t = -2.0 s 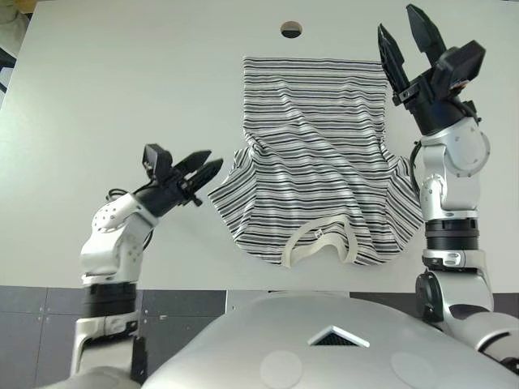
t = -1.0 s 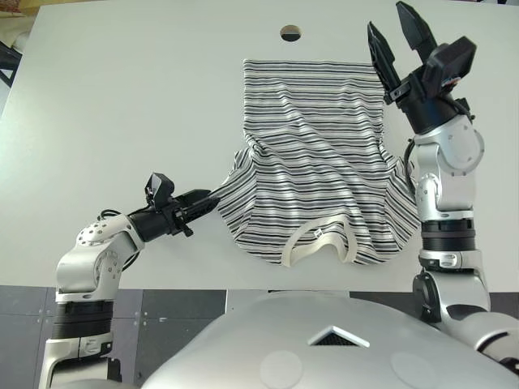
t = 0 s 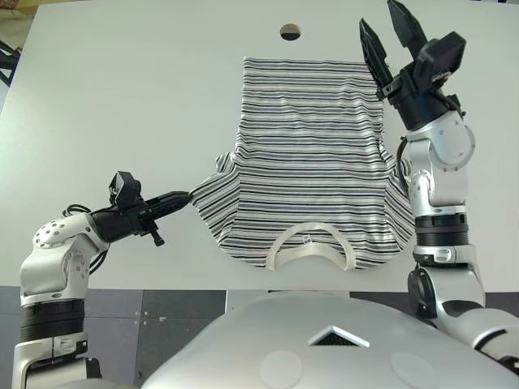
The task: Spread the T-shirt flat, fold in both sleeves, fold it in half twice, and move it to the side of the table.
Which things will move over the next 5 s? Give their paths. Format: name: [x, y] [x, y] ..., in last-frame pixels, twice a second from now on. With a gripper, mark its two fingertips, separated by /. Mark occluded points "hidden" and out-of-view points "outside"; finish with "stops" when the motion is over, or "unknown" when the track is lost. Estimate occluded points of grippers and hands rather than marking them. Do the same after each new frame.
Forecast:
left gripper: [190, 194]/[193, 196] [219, 185]/[222, 188] [258, 185]/[261, 189] [274, 175]/[279, 180] [267, 144]/[278, 157] [260, 113]/[277, 133] [254, 107]/[271, 127] [248, 102]/[266, 121] [247, 101]/[264, 121] [237, 120]/[255, 141] [229, 153]/[243, 177]
right gripper: [388, 0]/[362, 18] [382, 2]/[355, 22] [395, 7]/[368, 26] [419, 41]/[395, 59] [421, 117]/[407, 131] [423, 192]/[419, 203] [424, 197]/[420, 206] [424, 203]/[421, 209] [387, 189]/[383, 194] [380, 192]/[377, 199] [378, 202]/[377, 211]

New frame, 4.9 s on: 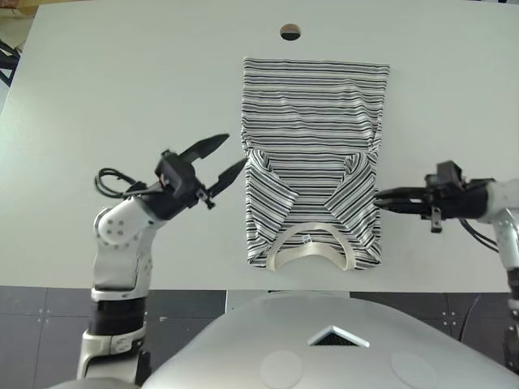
black-and-white striped T-shirt: [312, 164] [312, 164] [312, 164] [312, 168] [312, 172] [311, 171] [310, 153] [311, 133] [310, 128] stops
left gripper: [229, 135]/[247, 158] [230, 226]/[227, 255] [261, 236]/[256, 263] [264, 249]/[260, 267] [267, 263]/[264, 271] [270, 245]/[268, 250] [267, 156]/[265, 163] [265, 89]/[263, 97] [266, 77]/[267, 84] [272, 15]/[286, 44] [298, 139]/[292, 149]
right gripper: [375, 195]/[373, 203] [389, 229]/[391, 246] [367, 237]/[377, 255] [365, 247]/[374, 260] [363, 256]/[372, 264] [372, 234]/[377, 242] [382, 155]/[380, 164] [384, 93]/[380, 101] [371, 81]/[366, 92] [376, 41]/[362, 67] [358, 105]/[358, 127]

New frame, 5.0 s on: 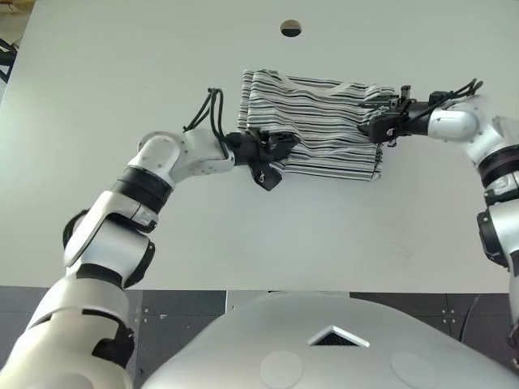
black-and-white striped T-shirt: [313, 126] [319, 142] [322, 151] [322, 152] [322, 152] [321, 152] [320, 154] [316, 169] [312, 183] [304, 171] [302, 164]
left gripper: [298, 139]/[292, 149] [304, 110]/[299, 119] [282, 135]/[281, 147] [255, 197]/[256, 216] [275, 194]/[273, 214] [287, 194]/[282, 209] [292, 194]/[286, 204] [274, 195]/[271, 205] [256, 195]/[256, 205] [249, 158]/[249, 166] [251, 135]/[253, 142]
right gripper: [358, 105]/[358, 127] [338, 125]/[338, 151] [367, 157]/[365, 182] [414, 185]/[413, 209] [390, 186]/[391, 211] [378, 193]/[381, 209] [369, 197]/[372, 206] [370, 191]/[370, 202] [371, 186]/[367, 197] [356, 153]/[352, 162] [351, 137]/[348, 147]

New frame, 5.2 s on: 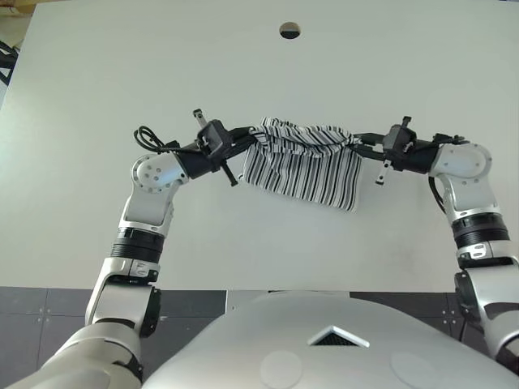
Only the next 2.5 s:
black-and-white striped T-shirt: [302, 163] [304, 160] [304, 160] [313, 153] [377, 147] [473, 145]
left gripper: [255, 129]/[257, 137] [252, 124]/[260, 137] [226, 91]/[236, 99] [213, 79]/[223, 86] [193, 64]/[204, 69] [160, 38]/[171, 39]
right gripper: [352, 136]/[349, 146] [359, 125]/[352, 143] [329, 112]/[320, 130] [310, 109]/[304, 127] outside outside

